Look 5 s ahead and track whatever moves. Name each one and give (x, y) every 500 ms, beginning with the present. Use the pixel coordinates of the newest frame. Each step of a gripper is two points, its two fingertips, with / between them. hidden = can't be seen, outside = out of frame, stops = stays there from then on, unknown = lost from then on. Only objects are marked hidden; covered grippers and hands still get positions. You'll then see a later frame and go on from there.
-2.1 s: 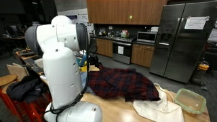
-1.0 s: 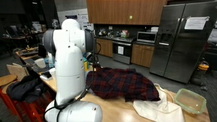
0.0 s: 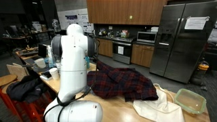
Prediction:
gripper: (99, 61)/(99, 61) (100, 58)/(100, 59) (98, 55)/(98, 55) (100, 53)/(99, 53) (103, 50)/(101, 53) (102, 47)/(98, 53) (103, 49)/(97, 55) (105, 59)/(98, 62) (108, 64)/(100, 66) (110, 69)/(101, 70) (110, 69)/(101, 70)

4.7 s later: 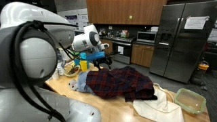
gripper: (110, 69)/(101, 70) (109, 69)/(100, 70) (96, 65)/(87, 64) (93, 63)/(84, 61) (88, 64)/(80, 63) (91, 70)/(85, 69) (91, 75)/(87, 74) (89, 72)/(85, 71) (91, 71)/(85, 71) (93, 73)/(87, 72) (95, 74)/(89, 74)

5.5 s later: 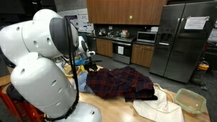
red and navy plaid shirt: (121, 83) (121, 83) (121, 83) (120, 81) (118, 78) (115, 77) (114, 79) (114, 81) stops
gripper: (96, 74)/(90, 74) (96, 75)/(92, 75) (95, 73)/(94, 73) (93, 60)/(93, 60) (88, 48)/(88, 48) (84, 48)/(84, 48) (79, 49)/(78, 50) (81, 48)/(76, 50) (83, 54)/(75, 53) (85, 64)/(78, 60) (83, 74)/(80, 67)

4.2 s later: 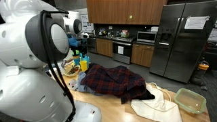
gripper: (83, 58)/(76, 55) (84, 69)/(79, 63) (82, 76)/(80, 69) (82, 80)/(83, 72) (83, 77)/(87, 70) (86, 76)/(89, 69) (87, 81)/(90, 74) (83, 85)/(86, 77) (81, 87)/(84, 79) (85, 87)/(88, 80) (88, 84)/(90, 81)

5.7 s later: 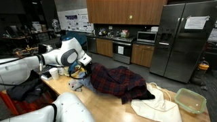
red and navy plaid shirt: (117, 82) (113, 82) (110, 82) (108, 85) (108, 85) (108, 85) (108, 85) (108, 85) (108, 85) (109, 85) (110, 83)
light blue denim garment: (91, 83) (87, 82) (84, 80) (81, 88) stops
grey plush toy: (76, 85) (72, 86) (68, 87) stops
gripper: (92, 75)/(92, 75) (87, 65)/(87, 65) (82, 65)/(81, 64) (81, 62)/(79, 61) (82, 62)/(77, 58) (81, 68)/(77, 63) (81, 81)/(80, 74) (81, 85)/(81, 80) (81, 83)/(81, 81) (82, 78)/(82, 77) (85, 63)/(85, 62)

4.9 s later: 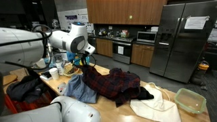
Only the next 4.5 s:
red and navy plaid shirt: (110, 84) (111, 80) (109, 78) (108, 77) (107, 76) (105, 75) (104, 73) (103, 73) (103, 78) (102, 86)
gripper: (84, 67)/(84, 66) (85, 56)/(85, 56) (85, 55)/(85, 54) (83, 51)/(83, 50) (80, 50)/(80, 50) (81, 48)/(81, 48) (83, 44)/(83, 43) (84, 42)/(84, 42) (78, 48)/(77, 48) (74, 57)/(70, 53)

